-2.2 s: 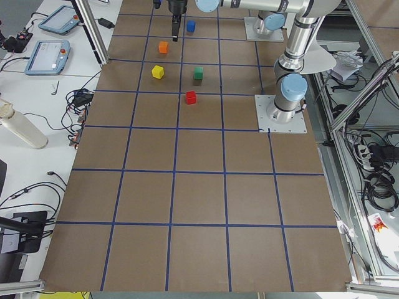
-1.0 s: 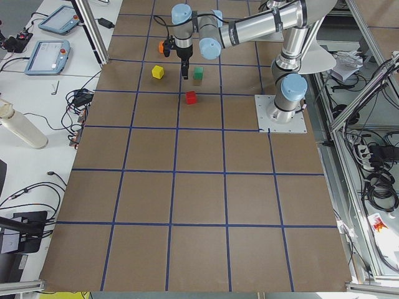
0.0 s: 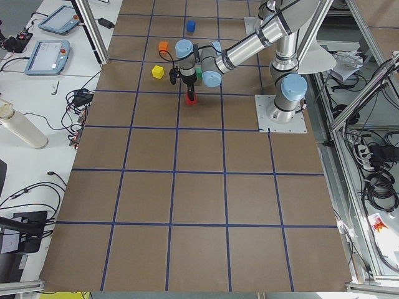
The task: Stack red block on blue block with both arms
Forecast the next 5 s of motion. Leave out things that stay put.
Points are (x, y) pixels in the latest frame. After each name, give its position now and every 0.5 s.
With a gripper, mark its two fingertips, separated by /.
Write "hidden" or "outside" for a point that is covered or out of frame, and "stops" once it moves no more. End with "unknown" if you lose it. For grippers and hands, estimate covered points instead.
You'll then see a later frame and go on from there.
red block: (191, 98) (190, 98) (186, 86) (178, 67) (186, 52) (191, 53) (195, 54) stops
robot's left gripper: (193, 101)/(192, 89) (193, 103)/(193, 93) (187, 98)/(187, 91) (180, 70)/(181, 63) (188, 55)/(188, 49) (194, 55)/(194, 49) (195, 57)/(196, 49) (189, 52)/(189, 41) (179, 55)/(180, 43) (180, 58)/(181, 45) (182, 57)/(184, 44)
robot's right gripper: outside outside outside outside outside outside outside outside (197, 9)/(200, 1) (200, 27)/(204, 19) (198, 45)/(203, 37)

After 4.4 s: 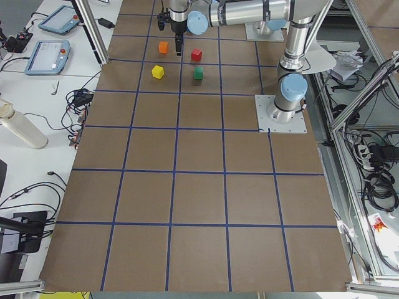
red block: (196, 55) (196, 55) (196, 55) (196, 54) (196, 52) (195, 50) (195, 39) (192, 27) (191, 24) (190, 20) (190, 19)
robot's right gripper: (200, 22)/(203, 13) (198, 41)/(203, 33) (195, 52)/(201, 44) (195, 57)/(201, 49) (196, 60)/(201, 53) (196, 56)/(198, 51) (195, 43)/(197, 38) (192, 29)/(194, 24) (191, 21)/(192, 16) stops

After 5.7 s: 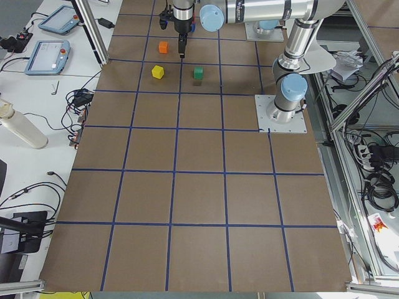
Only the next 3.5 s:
robot's left gripper: (182, 58)/(184, 46) (182, 58)/(184, 46) (182, 58)/(184, 45) (182, 58)/(184, 45) (182, 58)/(184, 45) (182, 58)/(183, 45) (179, 54)/(181, 42) (177, 49)/(179, 36)
robot's right gripper: (191, 22)/(192, 17) (190, 22)/(191, 17) (191, 23)/(192, 18) (191, 23)/(192, 18) (191, 24)/(193, 16) (189, 9)/(190, 0) outside outside

